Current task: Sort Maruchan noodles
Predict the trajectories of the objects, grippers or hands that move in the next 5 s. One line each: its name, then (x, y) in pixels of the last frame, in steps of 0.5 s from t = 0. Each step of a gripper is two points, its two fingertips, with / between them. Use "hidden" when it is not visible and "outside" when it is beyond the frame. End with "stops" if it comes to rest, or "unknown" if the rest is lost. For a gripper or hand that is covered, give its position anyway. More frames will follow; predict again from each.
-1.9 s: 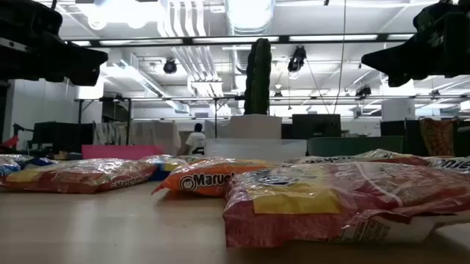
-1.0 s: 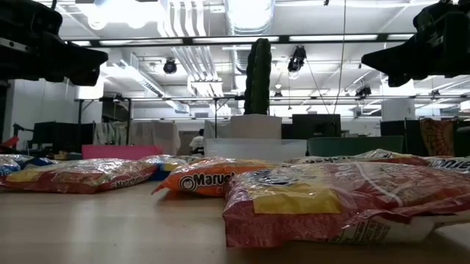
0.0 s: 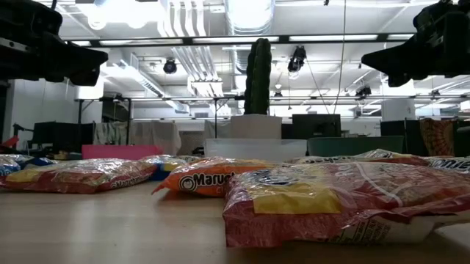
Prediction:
robot's left gripper: (105, 59)/(105, 59) (105, 59)/(105, 59) (105, 59)/(105, 59) (105, 34)/(105, 34) (87, 12)/(87, 12) outside outside outside outside outside outside
robot's right gripper: (360, 74)/(360, 75) (360, 74)/(360, 74) (360, 74)/(360, 74) (360, 74)/(360, 74) (364, 85)/(363, 86) (359, 65)/(359, 66) (346, 49)/(346, 51) (337, 94)/(337, 96) (337, 106)/(338, 108) (345, 112)/(346, 113) (357, 110)/(358, 111)

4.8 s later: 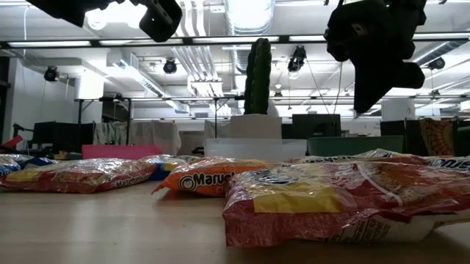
orange Maruchan noodle packet: hidden hidden hidden hidden hidden hidden hidden hidden (430, 158) (377, 116) (326, 81)
robot's left gripper: outside outside outside outside (215, 10)/(215, 10) (215, 37)/(215, 37) (219, 25)/(219, 25) (219, 24)/(219, 24) (219, 24)/(219, 24) outside outside
robot's right gripper: (358, 111)/(359, 111) (356, 112)/(356, 112) (357, 111)/(364, 118) (379, 145)/(400, 154) (351, 134)/(378, 149) (380, 135)/(411, 139) (394, 157)/(417, 148) (395, 177)/(411, 165) (401, 167)/(401, 166) (378, 112)/(378, 112) (314, 56)/(314, 56)

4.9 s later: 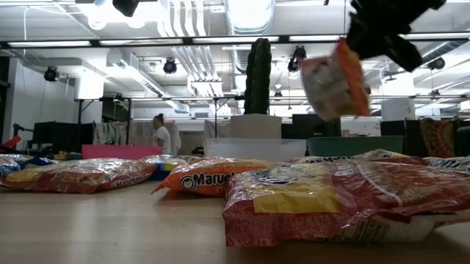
orange Maruchan noodle packet: (336, 82) (285, 74) (235, 67) (216, 70) (218, 84) (220, 109) (223, 130) (224, 137) (225, 143) (226, 148) (226, 149)
robot's left gripper: outside outside outside outside outside outside outside outside outside outside (149, 4)/(149, 4)
robot's right gripper: (329, 65)/(329, 65) (262, 36)/(262, 37) (222, 40)/(222, 41) (221, 64)/(221, 64) (223, 74)/(223, 75) (231, 99)/(231, 99) (219, 121)/(219, 122) (214, 132)/(219, 138) (221, 115)/(232, 125) (234, 123)/(234, 123) (227, 152)/(227, 152)

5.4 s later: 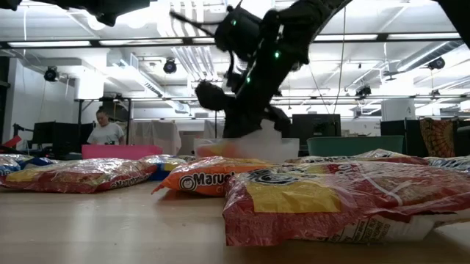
robot's left gripper: (149, 4)/(149, 4) (148, 4)/(148, 4) (148, 4)/(148, 4) (148, 4)/(148, 4) (148, 5)/(148, 5) (148, 6)/(148, 6) (149, 6)/(149, 6) (153, 12)/(153, 12) (154, 15)/(154, 15) (140, 72)/(140, 72) (121, 122)/(121, 122)
robot's right gripper: (224, 141)/(224, 141) (222, 145)/(222, 145) (224, 161)/(225, 161) (221, 149)/(221, 150) (216, 107)/(216, 107) (237, 83)/(238, 83) (262, 75)/(262, 76) (274, 91)/(274, 91) (274, 91)/(274, 91) (288, 96)/(289, 96) (301, 84)/(301, 84)

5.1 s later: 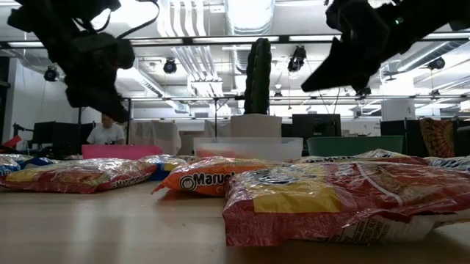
blue Maruchan noodle packet: (159, 166) (159, 166) (159, 166) (158, 166) (156, 160) (145, 127) (131, 93) (114, 127) (107, 144) (105, 147) (105, 147)
robot's left gripper: (126, 119)/(127, 118) (145, 124)/(155, 118) (144, 152)/(160, 149) (148, 168)/(163, 167) (154, 161)/(155, 161) (150, 100)/(150, 100) (131, 74)/(131, 74) (110, 118)/(110, 118) (107, 141)/(107, 141) (106, 139)/(107, 141) (102, 128)/(106, 134)
robot's right gripper: (303, 89)/(303, 89) (311, 89)/(311, 89) (313, 73)/(313, 73) stops

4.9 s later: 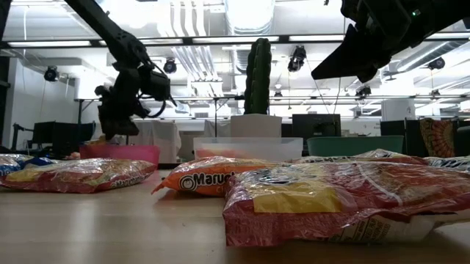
red Maruchan noodle packet: (360, 164) (360, 164) (360, 164) (360, 164) (367, 165) (369, 165) (365, 165) (351, 163) (343, 150) (346, 107) (348, 65)
robot's left gripper: (103, 132)/(106, 138) (134, 109)/(139, 112) (164, 81)/(160, 77) (163, 70)/(156, 64) (165, 69)/(158, 63) (166, 70)/(159, 63) (168, 69)/(162, 63) (171, 64)/(165, 57) (174, 62)/(169, 55) (178, 57)/(175, 55) (170, 31)/(167, 27)
robot's right gripper: (312, 75)/(312, 75) (314, 79)/(314, 80) (342, 139)/(342, 139) (355, 134)/(359, 139) (367, 143)/(391, 165) (374, 128)/(402, 151) (361, 153)/(388, 175) (338, 172)/(356, 186) (338, 148)/(338, 148) (309, 48)/(309, 48) (344, 61)/(344, 61)

